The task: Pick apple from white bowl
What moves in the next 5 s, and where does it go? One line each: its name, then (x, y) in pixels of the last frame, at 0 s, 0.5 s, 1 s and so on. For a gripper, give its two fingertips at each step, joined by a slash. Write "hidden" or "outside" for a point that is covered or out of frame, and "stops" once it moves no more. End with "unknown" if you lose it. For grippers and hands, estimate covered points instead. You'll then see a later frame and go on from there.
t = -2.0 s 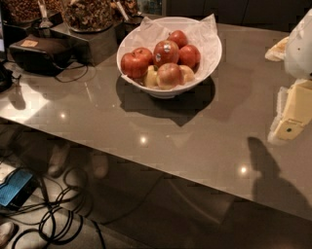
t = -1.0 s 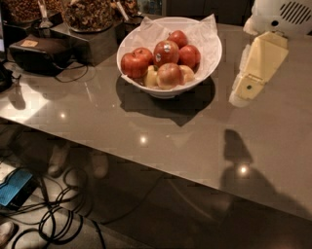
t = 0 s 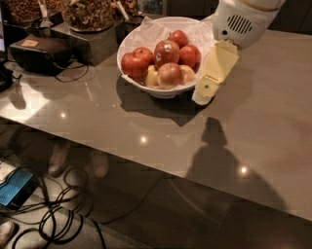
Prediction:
robot gripper: (199, 101)/(205, 24) (193, 102)/(204, 26) (183, 94)/(204, 27) (171, 83)/(203, 33) (166, 80)/(202, 39) (163, 78)/(201, 44) (159, 76)/(201, 47) (158, 79)/(200, 53) (156, 82)/(199, 60) (157, 82)/(199, 63) (156, 82)/(197, 64)

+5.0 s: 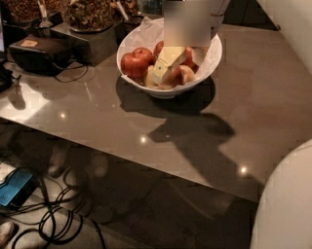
robot gripper: (156, 82)/(197, 64) (152, 81)/(194, 62) (148, 79)/(189, 59) (148, 79)/(188, 60) (148, 78)/(188, 61) (147, 78)/(187, 63) (146, 80)/(186, 67) (147, 83)/(185, 71) (149, 86)/(185, 75) (156, 88)/(183, 78) (160, 88)/(182, 78)

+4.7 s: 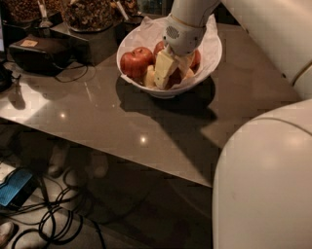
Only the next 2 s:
red-yellow apple: (169, 76) (169, 76) (167, 73) (166, 67) (168, 60)
robot gripper: (160, 88)/(182, 78) (160, 88)/(182, 77) (159, 83)/(180, 72) (160, 77)/(178, 65) (164, 71)/(176, 56)

